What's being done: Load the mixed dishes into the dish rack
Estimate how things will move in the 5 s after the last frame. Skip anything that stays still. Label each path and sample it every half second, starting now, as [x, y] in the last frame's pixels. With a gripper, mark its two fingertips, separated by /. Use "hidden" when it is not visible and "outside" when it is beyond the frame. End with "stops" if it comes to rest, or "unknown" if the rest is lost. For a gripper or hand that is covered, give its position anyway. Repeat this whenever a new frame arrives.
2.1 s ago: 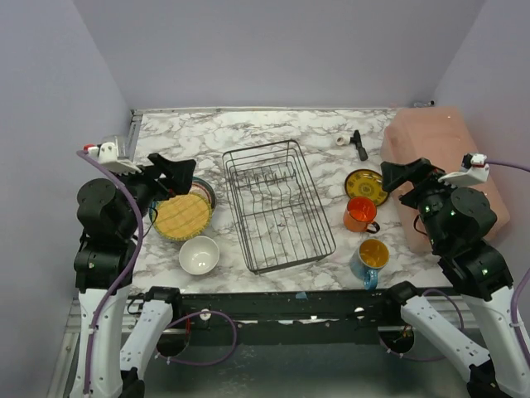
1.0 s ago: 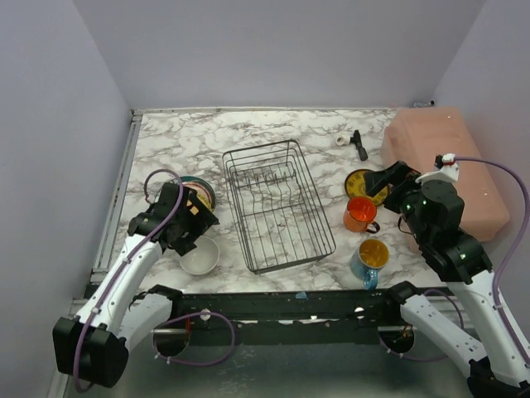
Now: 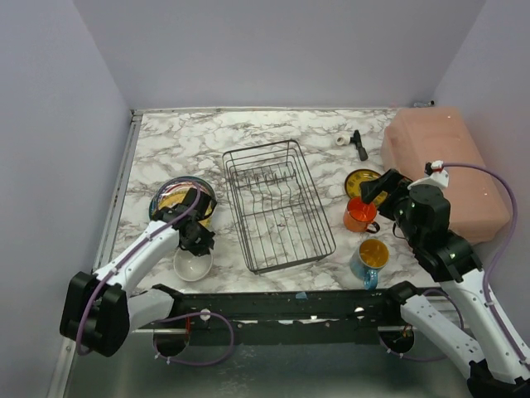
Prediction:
beige bowl with white inside: [193, 262] [195, 260] [206, 240] [227, 217] [242, 221] [244, 219] [246, 219] [261, 219] [281, 219] [295, 220] hidden
robot's left gripper: [210, 250]/[210, 249] [213, 245]/[214, 245] [212, 223]/[212, 222] [243, 213]/[243, 213] [250, 216]/[251, 216] [252, 214]/[253, 213] [254, 213]/[254, 212] [261, 215]/[262, 212] [254, 220]/[263, 204] [233, 214]/[248, 204] [232, 217]/[248, 207]
robot's right gripper: [363, 183]/[388, 196] [350, 188]/[375, 199] [317, 206]/[340, 210] [254, 248]/[273, 233] [235, 241]/[260, 224] [232, 233]/[259, 220] [238, 231]/[260, 222] [248, 231]/[270, 223] [263, 228]/[285, 221] [289, 232]/[311, 226] [293, 238]/[314, 230]

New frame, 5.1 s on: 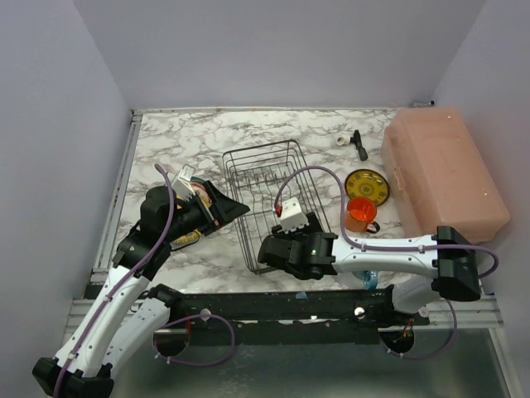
beige bowl with white inside: hidden [305, 234] [304, 235] [303, 236] hidden [288, 252] [295, 253] [305, 252] stops
robot's left gripper: [232, 217]/[248, 207] [232, 220]/[248, 210] [233, 222]/[249, 212] [233, 222]/[249, 212] [233, 222]/[249, 211] [231, 224]/[248, 216] [233, 238]/[252, 228] [226, 232]/[247, 224] [215, 221]/[238, 216] [219, 226]/[241, 222] [220, 229]/[241, 225]
robot's right gripper: [293, 237]/[314, 229] [293, 240]/[312, 231] [294, 244]/[312, 232] [294, 246]/[310, 232] [282, 255]/[306, 234] [263, 237]/[287, 222] [283, 247]/[304, 232] [282, 247]/[308, 233] [288, 213]/[319, 207] [358, 200]/[386, 210] [360, 214]/[375, 222]

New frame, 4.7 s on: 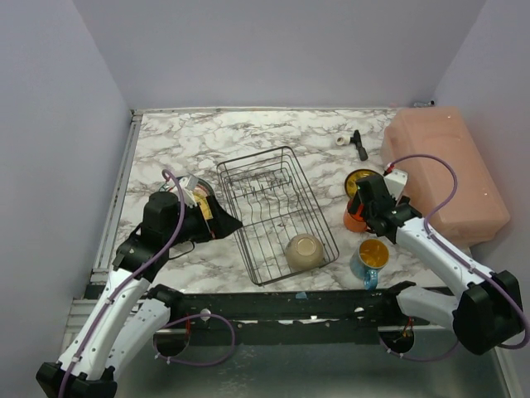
orange mug: [360, 215] [351, 205] [343, 196] [320, 198] [288, 214] [277, 221] [276, 223] [273, 227] [265, 223] [262, 227] [269, 231]
robot's left gripper: [220, 227]/[241, 223] [220, 229]/[241, 225] [228, 228]/[246, 225] [254, 220]/[256, 225] [260, 215]/[268, 231] [252, 214]/[266, 225] [259, 215]/[274, 224] [259, 223]/[275, 229] [246, 216]/[267, 214] [243, 219]/[267, 216] [255, 219]/[281, 219]
robot's right gripper: [360, 206]/[387, 217] [364, 217]/[368, 219] [361, 200]/[362, 200] [314, 192]/[314, 192] [276, 223]/[276, 223] [269, 224]/[269, 225] [265, 226]/[265, 227] [273, 227]/[271, 236] [281, 221]/[287, 234] [303, 205]/[316, 215] [306, 210]/[322, 219]

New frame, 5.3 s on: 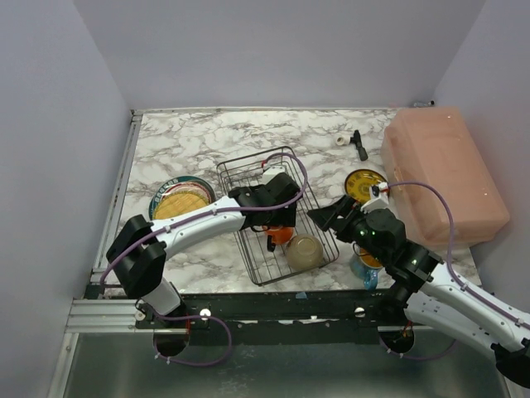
blue mug with yellow inside: [369, 260] [369, 260] [369, 260] [369, 260] [369, 260] [369, 260] [371, 253] [333, 225] [291, 220] [277, 219] [275, 222]
robot's left gripper: [263, 217]/[289, 219] [265, 217]/[291, 221] [262, 219]/[288, 224] [264, 218]/[293, 223] [257, 206]/[287, 211] [245, 214]/[272, 220] [244, 218]/[271, 225] [248, 221]/[273, 228] [250, 225]/[265, 223] [260, 223]/[262, 217] [265, 224]/[266, 218]
robot's right gripper: [310, 212]/[327, 220] [316, 211]/[336, 218] [315, 216]/[340, 222] [335, 226]/[364, 233] [352, 248]/[377, 257] [357, 259]/[361, 260] [360, 243]/[362, 243] [346, 215]/[347, 215] [286, 213]/[286, 214] [279, 211]/[278, 211] [276, 213]/[276, 214]

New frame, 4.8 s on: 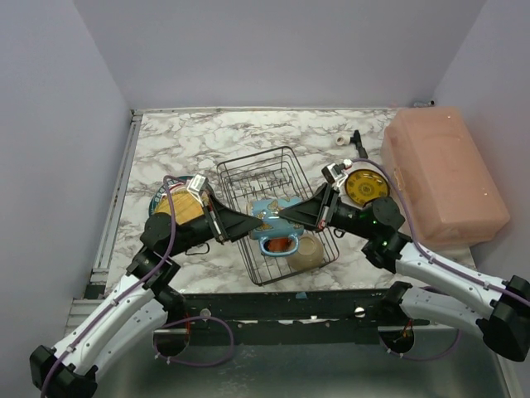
blue mug with yellow inside: [277, 221] [272, 225] [268, 231] [246, 237] [254, 233] [253, 232] [253, 230] [256, 230] [255, 235] [254, 246] [265, 249]
robot's left gripper: [261, 224]/[262, 219] [268, 228]/[269, 222] [257, 236]/[265, 222] [242, 244]/[257, 225] [242, 244]/[257, 225] [242, 247]/[257, 227] [241, 245]/[254, 225] [246, 247]/[259, 225] [242, 244]/[257, 223] [227, 228]/[244, 209] [218, 224]/[237, 209]
robot's right gripper: [278, 213]/[278, 214] [273, 216]/[273, 217] [276, 210]/[289, 213] [240, 272]/[265, 246] [254, 255]/[267, 239] [251, 249]/[259, 239] [257, 242]/[259, 239] [263, 247]/[266, 242] [261, 249]/[265, 245] [271, 265]/[274, 260] [281, 263]/[284, 259]

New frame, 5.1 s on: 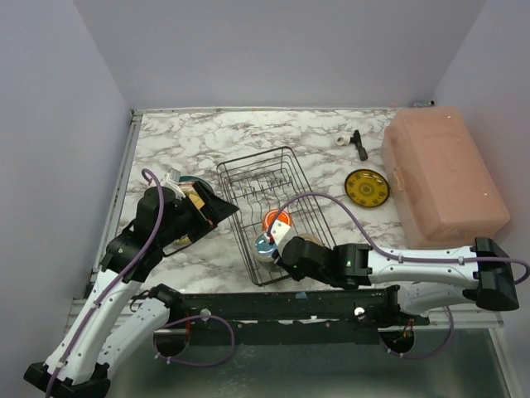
small yellow patterned plate: [367, 187] [367, 187] [367, 187] [367, 187] [367, 187] [367, 187] [365, 186] [360, 183] [352, 175] [339, 157] [306, 158]
robot's left gripper: [217, 223]/[236, 208] [208, 222]/[231, 211] [196, 193]/[224, 192] [213, 151]/[241, 155] [204, 158]/[234, 161] [201, 156]/[231, 159] [198, 157]/[230, 159] [196, 156]/[229, 159] [200, 157]/[232, 160] [204, 158]/[235, 161] [206, 159]/[237, 162]
robot's right gripper: [281, 263]/[284, 259] [270, 267]/[284, 250] [289, 207]/[319, 202] [345, 198]/[361, 216] [352, 202]/[356, 223] [363, 193]/[361, 209] [362, 197]/[361, 202] [360, 207]/[360, 207] [360, 193]/[360, 193] [363, 166]/[363, 166] [327, 164]/[327, 164]

